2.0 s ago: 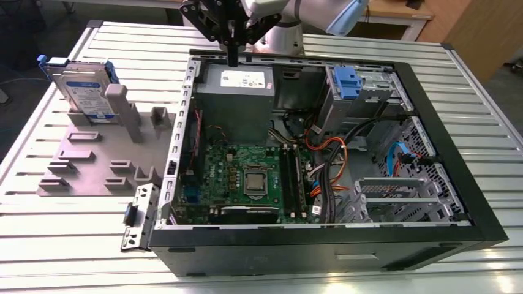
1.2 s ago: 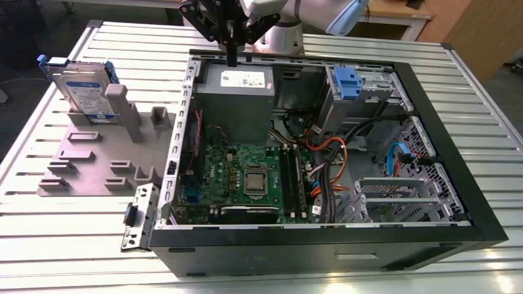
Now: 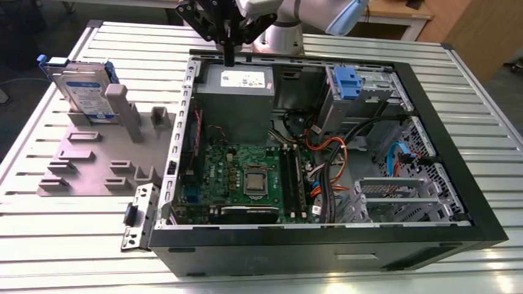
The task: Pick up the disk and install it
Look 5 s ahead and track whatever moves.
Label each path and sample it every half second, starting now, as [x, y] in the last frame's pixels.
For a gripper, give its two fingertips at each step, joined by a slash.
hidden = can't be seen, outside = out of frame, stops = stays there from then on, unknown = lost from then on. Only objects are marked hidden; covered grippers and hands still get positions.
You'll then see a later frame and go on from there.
gripper: [232, 63]/[232, 63] [231, 63]/[231, 63] [229, 63]/[228, 63] [226, 63]/[226, 63] [223, 63]/[223, 63] [221, 63]/[221, 63] [219, 63]/[219, 63] [217, 63]/[216, 63] [215, 63]/[214, 63] [213, 63]/[212, 63] [210, 63]/[210, 63]

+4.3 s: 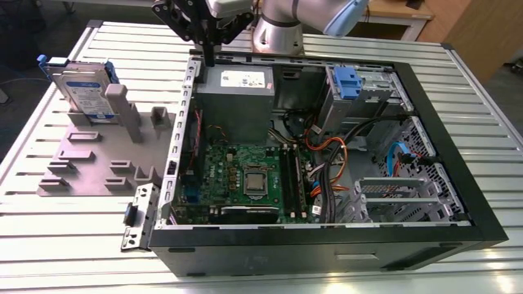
gripper: [213, 63]/[213, 63] [211, 63]/[211, 63] [209, 63]/[208, 63] [206, 63]/[206, 63] [203, 63]/[203, 63] [200, 63]/[199, 63] [197, 63]/[196, 63] [194, 63]/[194, 63] stops

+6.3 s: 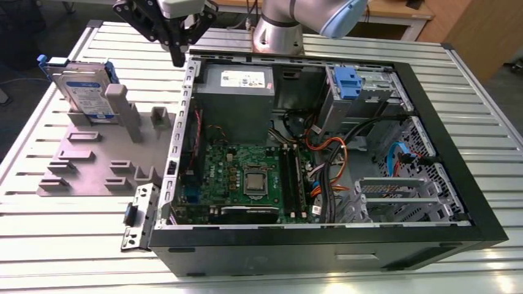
gripper: [183, 63]/[182, 63] [182, 63]/[182, 63] [181, 64]/[181, 64] [180, 64]/[180, 64] [179, 64]/[178, 64] [177, 64]/[177, 64] [177, 64]/[177, 64] [177, 64]/[177, 64] [173, 64]/[172, 64] stops

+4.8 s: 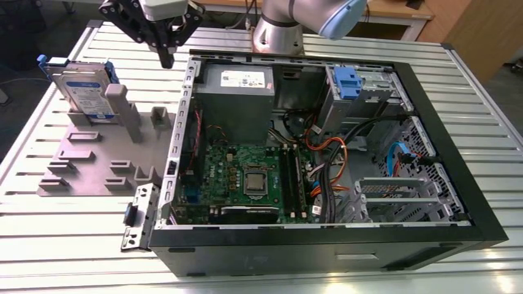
gripper: [171, 64]/[171, 64] [169, 64]/[169, 64] [168, 64]/[167, 64] [167, 65]/[166, 65] [166, 65]/[165, 65] [164, 65]/[164, 65] stops

